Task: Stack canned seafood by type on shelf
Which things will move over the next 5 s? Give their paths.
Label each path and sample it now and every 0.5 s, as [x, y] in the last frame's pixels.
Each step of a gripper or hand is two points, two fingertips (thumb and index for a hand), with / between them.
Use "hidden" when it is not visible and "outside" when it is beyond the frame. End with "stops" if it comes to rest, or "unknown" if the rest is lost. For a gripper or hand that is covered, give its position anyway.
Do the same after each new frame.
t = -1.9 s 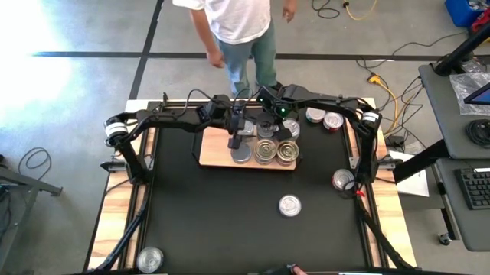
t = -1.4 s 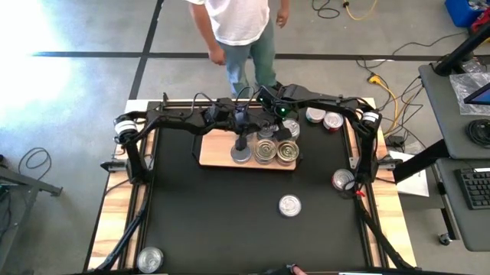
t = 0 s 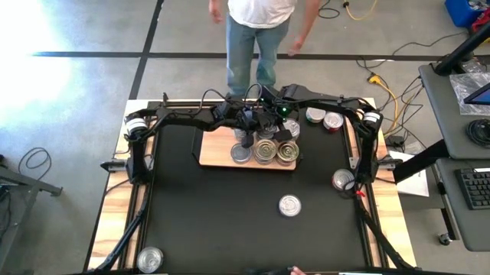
left gripper: [279, 121]/[277, 126] [280, 121]/[278, 126] [280, 121]/[279, 126] [280, 121]/[278, 127] [280, 122]/[278, 127] [279, 120]/[277, 125] [278, 116]/[277, 120] [270, 113]/[269, 116] [260, 108]/[260, 111] [250, 102]/[249, 105] [230, 98]/[229, 101]
right gripper: [263, 133]/[261, 123] [263, 133]/[262, 123] [264, 132]/[262, 123] [267, 129]/[264, 120] [269, 126]/[266, 118] [274, 126]/[271, 117] [279, 127]/[277, 118] [284, 132]/[283, 123] [281, 139]/[282, 124] [280, 140]/[281, 124] [276, 125]/[280, 110]
hand on the left: [220, 18]/[217, 24] [209, 19]/[206, 24] [195, 20]/[192, 25] [172, 24]/[169, 29] [148, 28]/[145, 33] [115, 40]/[112, 45] [76, 58]/[72, 63] outside [97, 35]/[103, 39] [67, 27]/[72, 29] outside
hand on the right: [289, 50]/[290, 56] [272, 47]/[274, 53] [251, 47]/[254, 53] [214, 58]/[218, 64] [177, 69]/[181, 75] [151, 80]/[155, 86] [131, 92]/[137, 96] [52, 109]/[44, 112] [29, 85]/[25, 92] [7, 102]/[2, 106] outside

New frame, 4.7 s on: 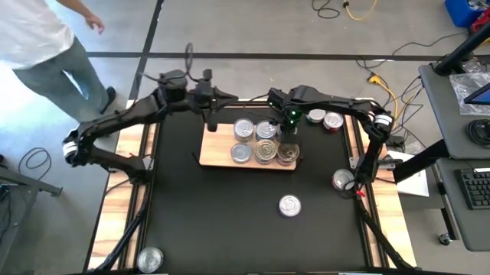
left gripper: [239, 97]/[238, 100] [224, 99]/[223, 102] [210, 102]/[209, 105] [202, 121]/[201, 124] [198, 156]/[196, 159] [195, 189]/[192, 192] [194, 202]/[192, 205] [177, 190]/[174, 193] [173, 187]/[170, 191] [177, 191]/[174, 195] [186, 201]/[183, 205]
right gripper: [280, 140]/[281, 124] [274, 116]/[280, 100] [268, 96]/[279, 81] [259, 103]/[271, 86] [249, 138]/[255, 117] [263, 176]/[268, 151] [280, 202]/[285, 180] [287, 197]/[292, 180] [288, 171]/[291, 159] [290, 159]/[293, 151] [285, 170]/[288, 156]
hand on the right: outside outside [25, 50]/[20, 54] [11, 31]/[7, 35] outside outside outside outside outside outside outside

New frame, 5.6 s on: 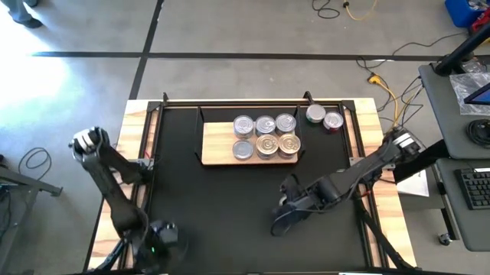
silver can: hidden hidden [185, 241] [205, 233] [210, 231] [223, 226] [229, 225] [230, 225] [229, 225] [227, 222] [225, 221]
left gripper: [171, 249]/[164, 258] [164, 249]/[152, 265] [183, 233]/[174, 255] [198, 225]/[190, 246] [200, 225]/[195, 242] [215, 219]/[211, 235] [209, 221]/[205, 237] [212, 223]/[208, 240] [218, 222]/[217, 242] [220, 214]/[224, 235] [220, 210]/[228, 232]
right gripper: [281, 199]/[287, 179] [280, 209]/[285, 189] [276, 221]/[280, 199] [268, 219]/[273, 197] [237, 225]/[242, 199] [228, 230]/[232, 199] [227, 231]/[231, 199] [227, 231]/[231, 201] [226, 232]/[228, 203] [224, 232]/[226, 203] [222, 231]/[225, 204]

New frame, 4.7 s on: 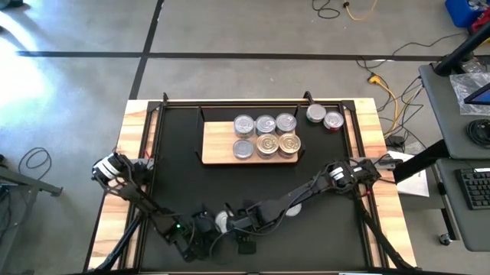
silver can: [226, 222] [225, 220] [226, 220] [227, 216] [227, 210] [224, 196] [223, 178] [217, 164] [217, 160] [218, 157] [221, 154]
left gripper: [220, 212]/[227, 233] [220, 209]/[228, 231] [220, 209]/[229, 231] [220, 206]/[230, 227] [219, 202]/[231, 220] [214, 191]/[232, 206] [212, 175]/[231, 187] [207, 161]/[227, 172] [206, 158]/[227, 167] [207, 157]/[229, 164] [207, 164]/[230, 173]
right gripper: [223, 231]/[226, 203] [222, 231]/[224, 204] [223, 231]/[224, 204] [222, 227]/[224, 201] [222, 222]/[223, 197] [221, 210]/[222, 187] [220, 189]/[221, 162] [215, 163]/[217, 131] [215, 159]/[217, 126] [216, 160]/[218, 131] [218, 160]/[221, 137]

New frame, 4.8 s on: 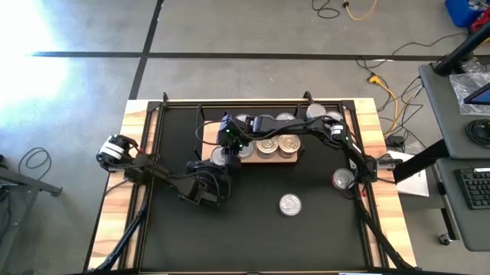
silver can: [220, 157] [221, 149] [222, 145] [223, 144] [223, 142] [224, 138] [225, 134] [222, 130] stops
left gripper: [208, 157]/[231, 163] [206, 179]/[227, 193] [203, 187]/[221, 205] [199, 190]/[214, 208] [195, 193]/[208, 211] [194, 192]/[207, 210] [194, 192]/[206, 210] [193, 192]/[205, 210] [194, 194]/[203, 217] [207, 212]/[208, 239] [218, 210]/[220, 236]
right gripper: [218, 162]/[220, 137] [219, 157]/[221, 135] [219, 155]/[221, 134] [219, 154]/[222, 132] [220, 152]/[222, 131] [222, 148]/[222, 127] [226, 144]/[223, 123] [223, 140]/[221, 118] [226, 147]/[226, 123] [248, 213]/[244, 188] [274, 219]/[270, 193]

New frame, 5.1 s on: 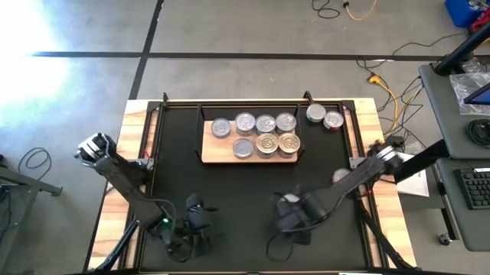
silver can: [289, 205] hidden [271, 212] [270, 212] [271, 212] [273, 211] [273, 211] [272, 210] [263, 183] [234, 122] [222, 124]
left gripper: [219, 209]/[222, 235] [238, 212]/[243, 236] [243, 211]/[250, 235] [248, 212]/[254, 237] [268, 202]/[273, 224] [273, 199]/[278, 222] [274, 200]/[279, 222] [273, 199]/[277, 220] [264, 173]/[267, 194] [234, 113]/[237, 134] [227, 113]/[228, 134]
right gripper: [278, 219]/[273, 194] [280, 212]/[277, 186] [276, 215]/[271, 188] [284, 213]/[281, 189] [279, 213]/[278, 188] [278, 213]/[276, 188] [278, 213]/[276, 189] [277, 211]/[276, 186] [283, 201]/[286, 175] [262, 157]/[267, 136] [237, 124]/[240, 109]

